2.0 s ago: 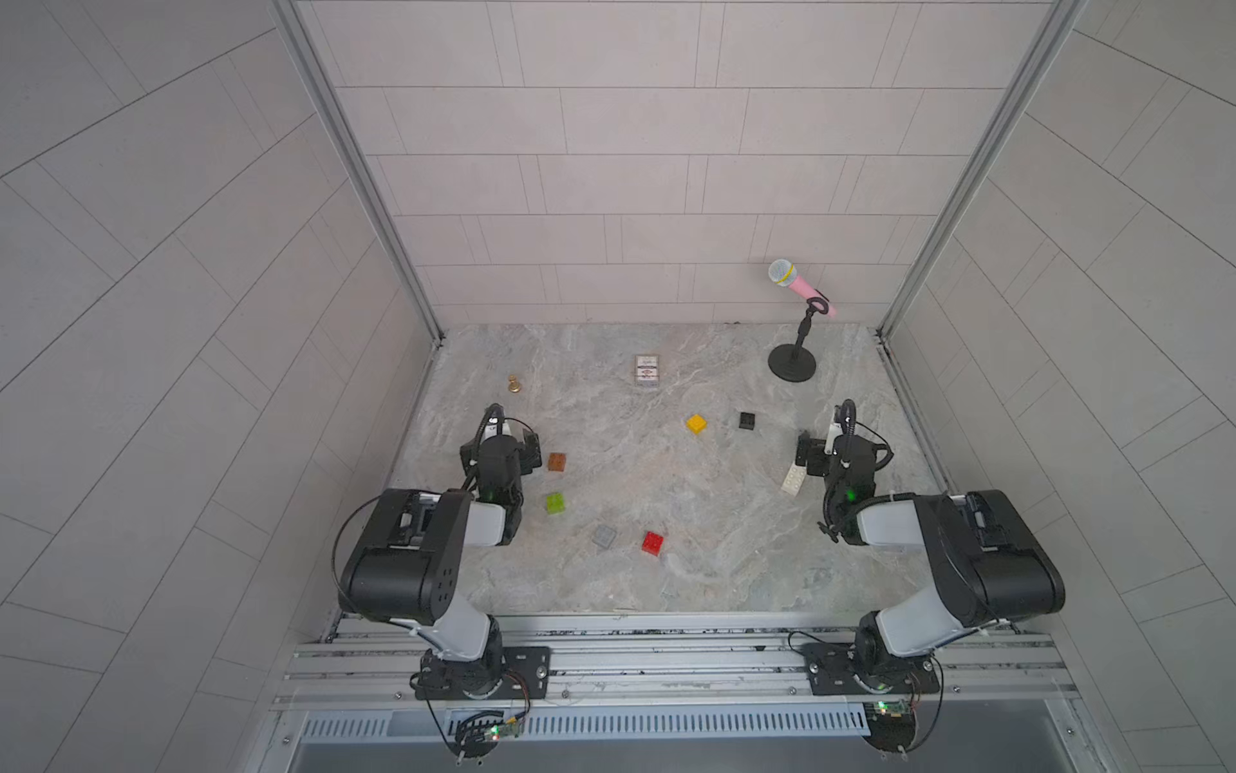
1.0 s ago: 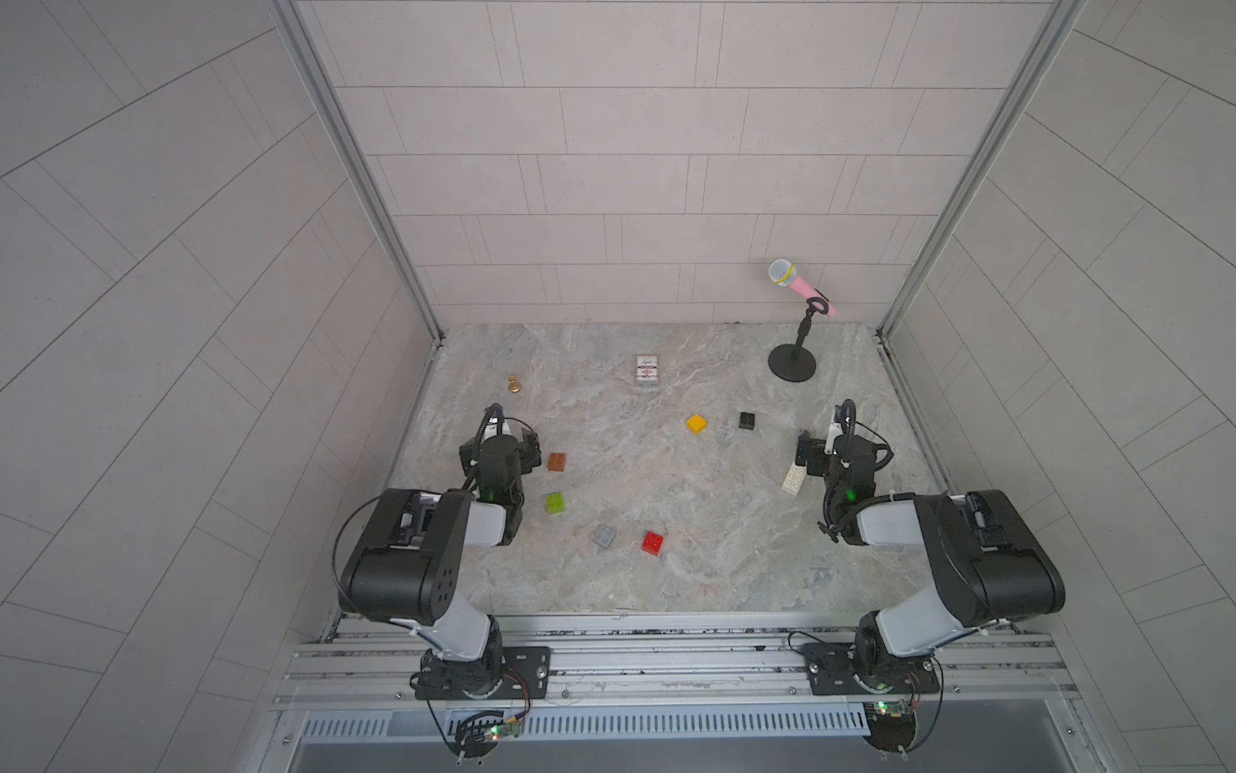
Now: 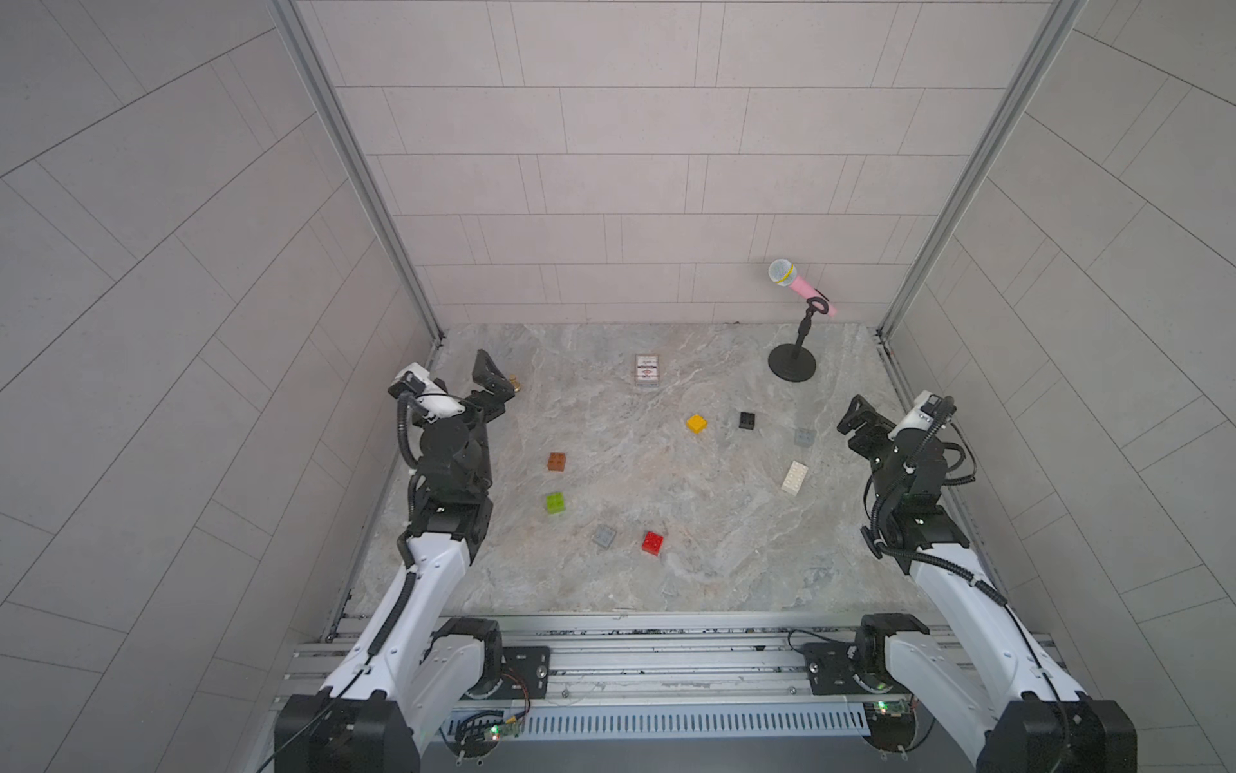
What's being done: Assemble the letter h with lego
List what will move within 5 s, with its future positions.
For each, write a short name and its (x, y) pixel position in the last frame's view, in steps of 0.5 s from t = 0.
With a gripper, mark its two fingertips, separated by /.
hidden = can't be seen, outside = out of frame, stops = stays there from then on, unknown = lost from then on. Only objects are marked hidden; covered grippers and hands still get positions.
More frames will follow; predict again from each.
brown lego brick: (556, 462) (556, 462) (556, 462) (556, 462) (556, 462) (562, 462) (584, 473) (594, 475) (604, 477) stops
left gripper: (481, 352)/(514, 392) (526, 344)/(550, 369) (550, 379)/(570, 399) (515, 459)/(574, 443) (536, 465)/(575, 463) (550, 462)/(574, 460) (572, 473)/(595, 471) (545, 480)/(587, 469) (514, 487)/(576, 466) (514, 514)/(570, 489) (537, 507)/(564, 498)
right gripper: (840, 427)/(859, 396) (745, 428)/(745, 399) (668, 484)/(657, 455) (670, 489)/(656, 461) (665, 493)/(649, 465) (663, 493)/(647, 466) (662, 491)/(647, 464) (668, 487)/(655, 459) (674, 483)/(664, 454) (670, 483)/(659, 456) (648, 503)/(633, 478)

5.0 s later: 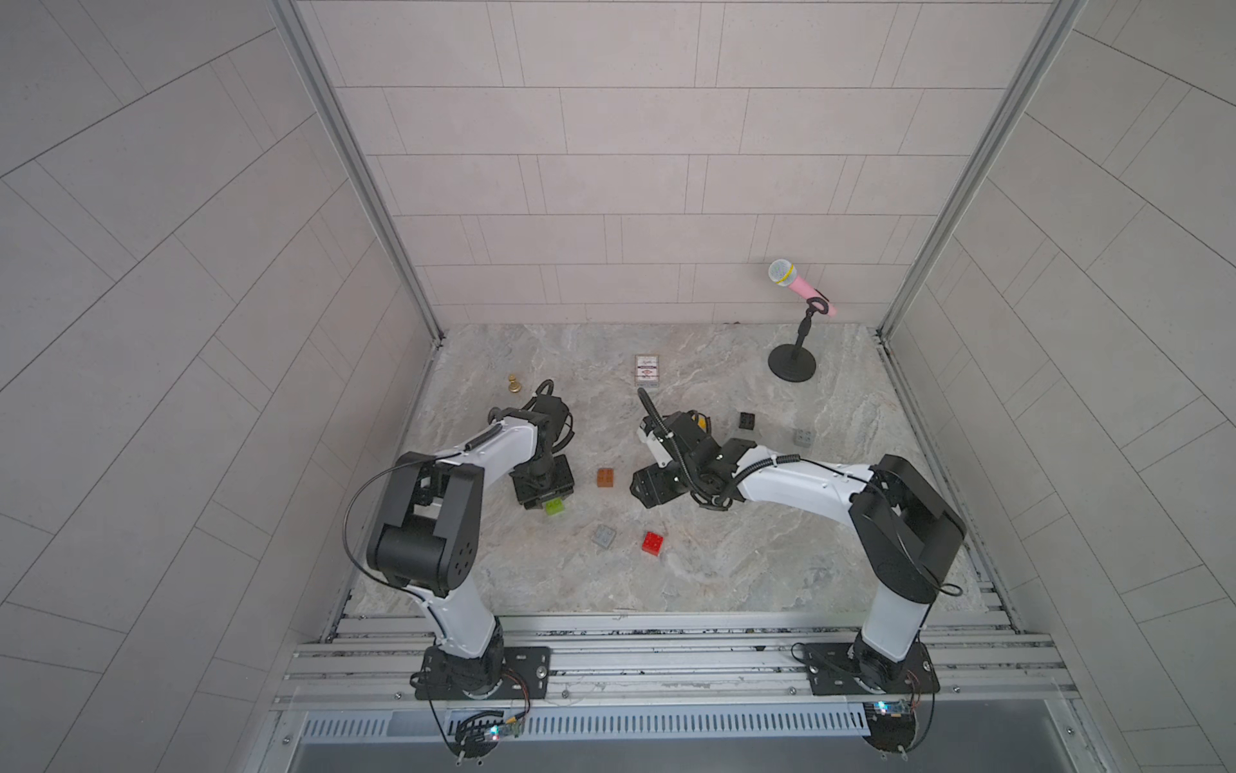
lime green lego brick: (552, 504) (554, 500) (584, 479) (605, 470) (605, 470) (603, 471) (605, 472) (605, 473) (605, 473) (605, 473) hidden
left gripper: (539, 506)/(564, 499) (540, 502)/(565, 496) (572, 478)/(597, 476) (593, 468)/(618, 468) (593, 468)/(617, 468) (591, 469)/(615, 468) (592, 470)/(616, 470) (592, 472)/(617, 472) (590, 473)/(620, 473) (577, 468)/(633, 462) (512, 470)/(570, 456)
right gripper: (647, 504)/(631, 479) (658, 506)/(644, 479) (669, 501)/(659, 473) (674, 497)/(665, 470) (673, 497)/(663, 470) (672, 497)/(662, 470) (672, 497)/(662, 470) (672, 497)/(661, 470) (672, 497)/(661, 470) (670, 499)/(657, 472) (618, 562)/(593, 541)

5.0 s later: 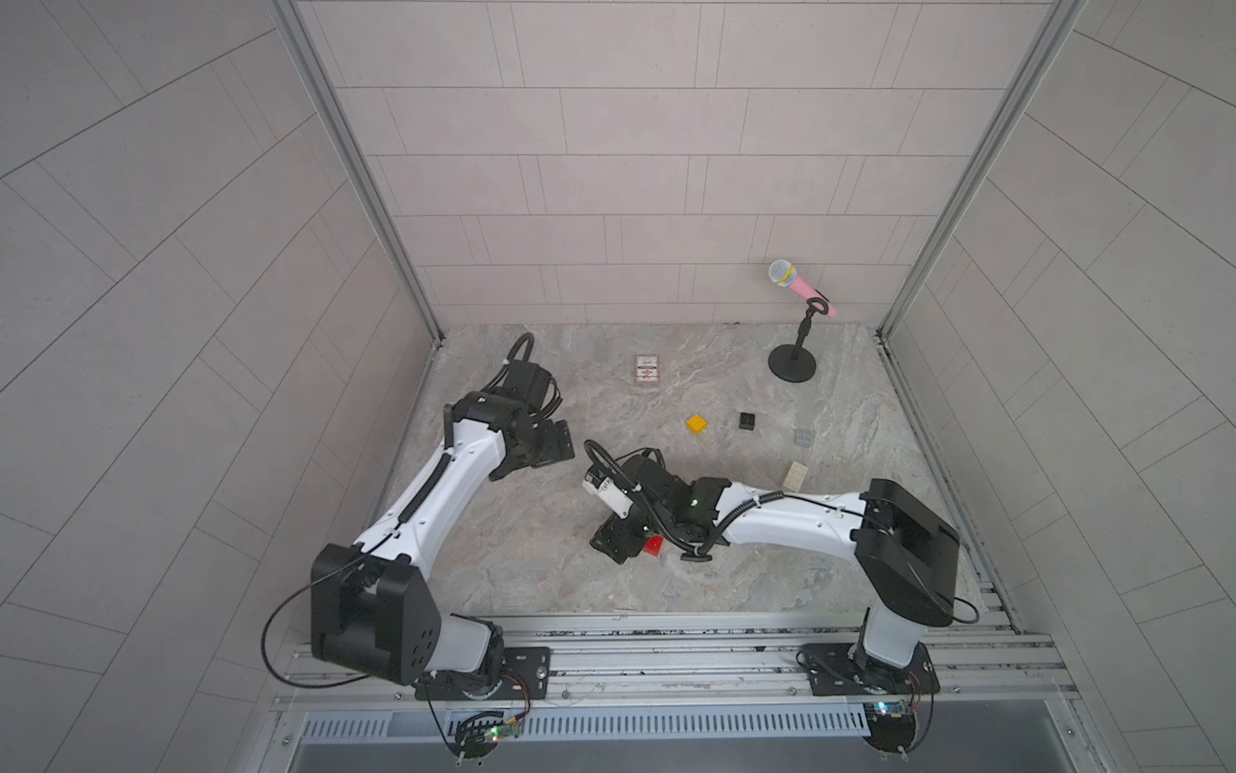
left gripper: (512, 470)/(570, 456) (485, 495)/(552, 460) stops
right gripper: (618, 562)/(593, 541) (616, 564)/(591, 541) (614, 553)/(597, 537) (662, 510)/(643, 497) (659, 501)/(639, 487) (663, 503)/(644, 489) (673, 504)/(650, 483) (676, 512)/(651, 493) (659, 558)/(635, 539) (659, 558)/(639, 543) (668, 530)/(649, 514)

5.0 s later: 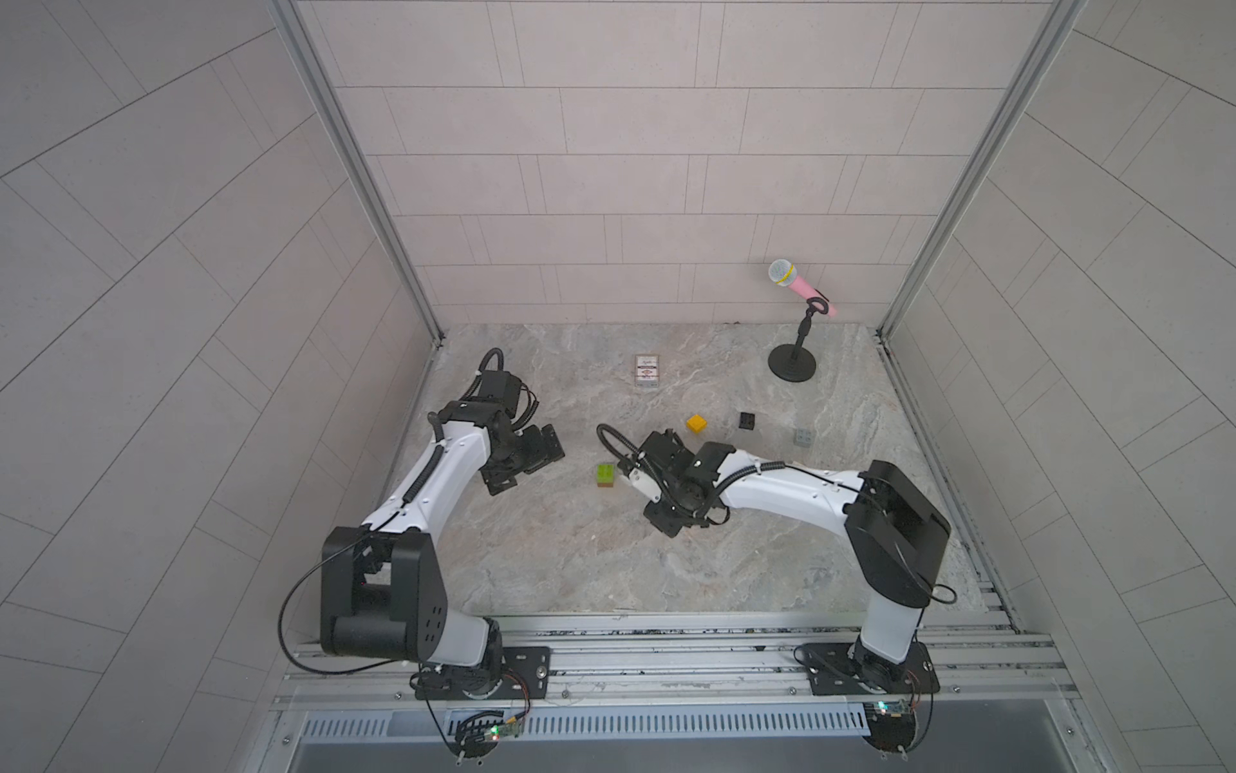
right gripper: (668, 530)/(649, 514) (665, 473)/(646, 472) (662, 466)/(641, 468) (662, 472)/(639, 474) (662, 473)/(639, 475) (660, 470)/(639, 473) (659, 470)/(635, 473) (667, 473)/(631, 482) (665, 458)/(650, 454) (660, 459)/(650, 452) (655, 466)/(645, 460)

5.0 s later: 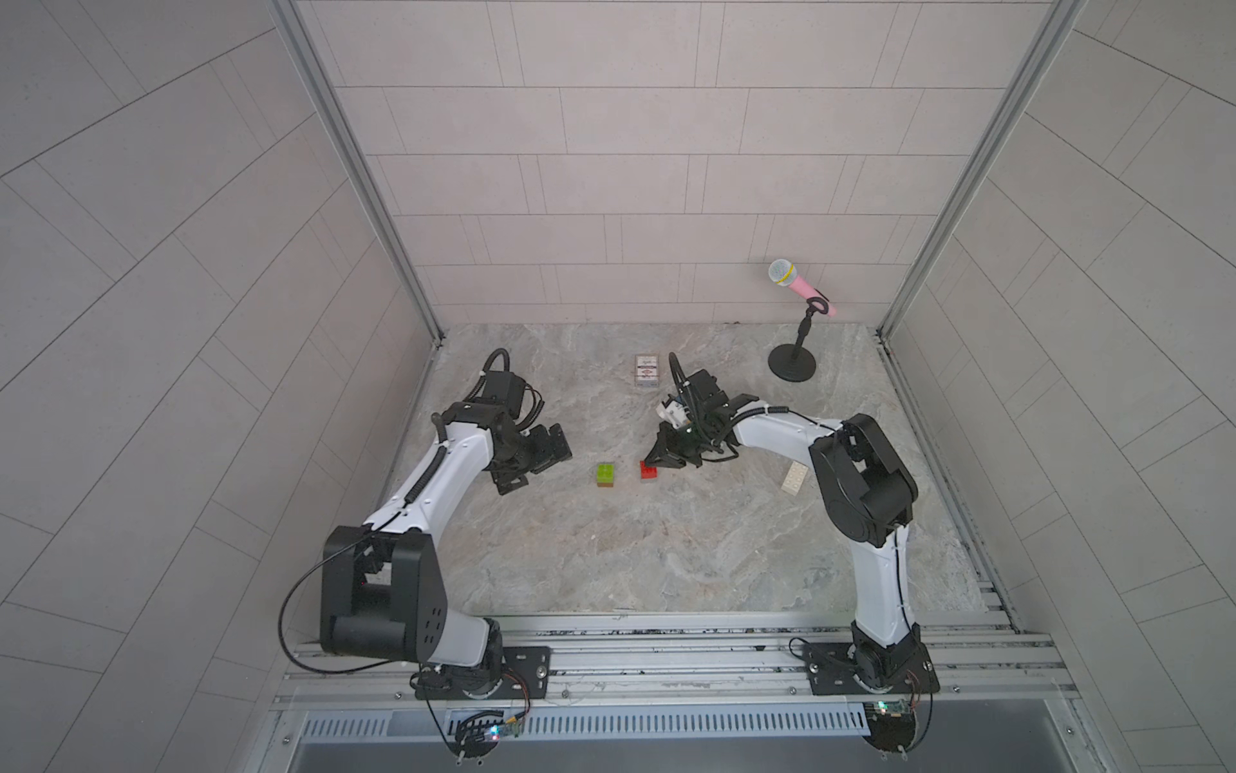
left gripper: (502, 491)/(568, 454) (502, 491)/(570, 454) (504, 491)/(570, 454) (508, 491)/(575, 455) (539, 490)/(588, 454) (610, 487)/(614, 450) (643, 493)/(653, 456) (653, 501)/(664, 462) (638, 481)/(645, 443) (628, 475)/(632, 439) (587, 460)/(595, 425)
right gripper: (655, 466)/(645, 460) (654, 468)/(644, 460) (651, 470)/(639, 460) (694, 442)/(684, 426) (750, 443)/(728, 422) (823, 487)/(772, 462) (797, 489)/(763, 474) (753, 501)/(732, 497) (704, 527)/(688, 512) (703, 531)/(686, 516) (694, 514)/(677, 499)

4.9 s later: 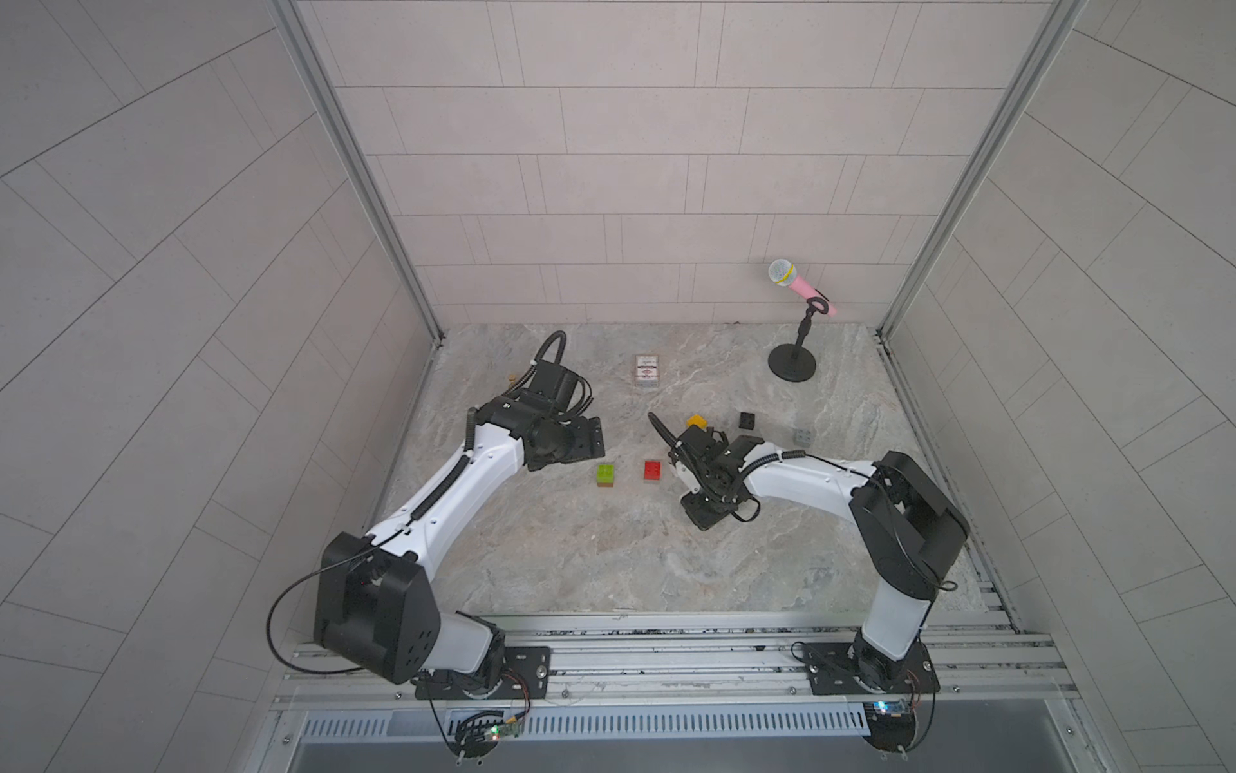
long white lego brick: hidden (635, 454) (612, 483) (612, 477) (611, 472) (610, 471) stops
left gripper: (601, 456)/(597, 419) (533, 477)/(587, 446) (531, 485)/(574, 448) (539, 488)/(570, 447) stops
right gripper: (703, 524)/(686, 508) (657, 473)/(641, 460) (626, 495)/(622, 475) (623, 487)/(622, 467) (622, 482)/(622, 463) (622, 480)/(622, 461) (619, 478)/(620, 459) (614, 479)/(610, 460) (614, 481)/(600, 462) stops

